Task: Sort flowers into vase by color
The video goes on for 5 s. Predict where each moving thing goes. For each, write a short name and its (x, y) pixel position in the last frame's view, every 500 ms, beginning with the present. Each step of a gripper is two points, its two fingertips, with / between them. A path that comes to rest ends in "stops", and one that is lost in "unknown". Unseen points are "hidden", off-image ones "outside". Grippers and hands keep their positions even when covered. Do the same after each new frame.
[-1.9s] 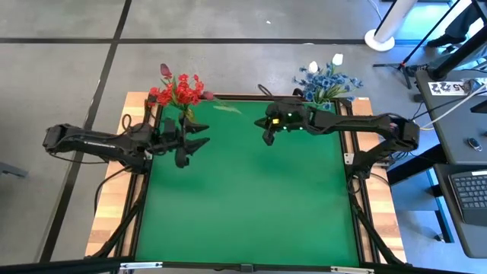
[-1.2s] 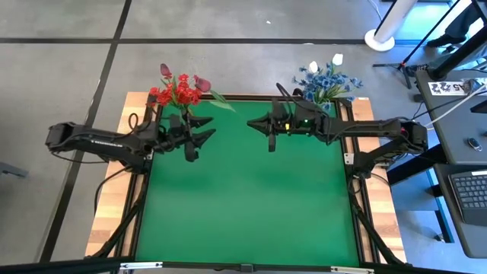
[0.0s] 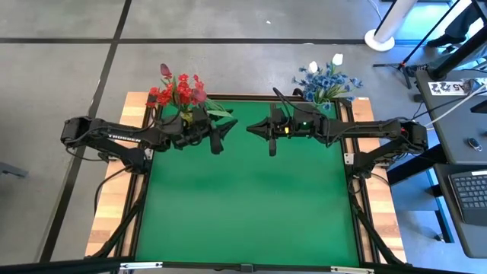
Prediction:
dark pink tulip with green leaves: (212, 107) (213, 107) (211, 110) (208, 113) (197, 111) (179, 104) (177, 103) (177, 103) (177, 104) (178, 106) (180, 108)
robot's left gripper: (232, 111)/(236, 121) (234, 115)/(234, 116) (235, 118)/(235, 118) (233, 124)/(233, 124) (212, 121)/(212, 121) (188, 105)/(188, 105) (179, 101)/(179, 101) (175, 98)/(175, 98) (177, 100)/(177, 100) (182, 108)/(182, 108) (184, 111)/(184, 111)

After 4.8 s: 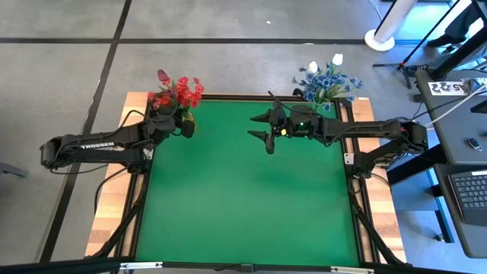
robot's left gripper: (184, 110)/(184, 110) (185, 115)/(190, 118) (179, 112)/(189, 119) (178, 124)/(186, 131) (200, 148)/(200, 162) (190, 143)/(190, 149) (176, 135)/(176, 135) (183, 140)/(183, 140) (184, 142)/(184, 142) (191, 146)/(191, 146) (192, 142)/(192, 142)
robot's right gripper: (248, 131)/(251, 119) (248, 131)/(251, 119) (248, 131)/(251, 119) (248, 131)/(251, 119) (255, 138)/(256, 124) (284, 129)/(285, 116) (307, 123)/(307, 122) (316, 127)/(316, 127) (315, 134)/(315, 134) (308, 140)/(308, 140) (306, 144)/(306, 144)

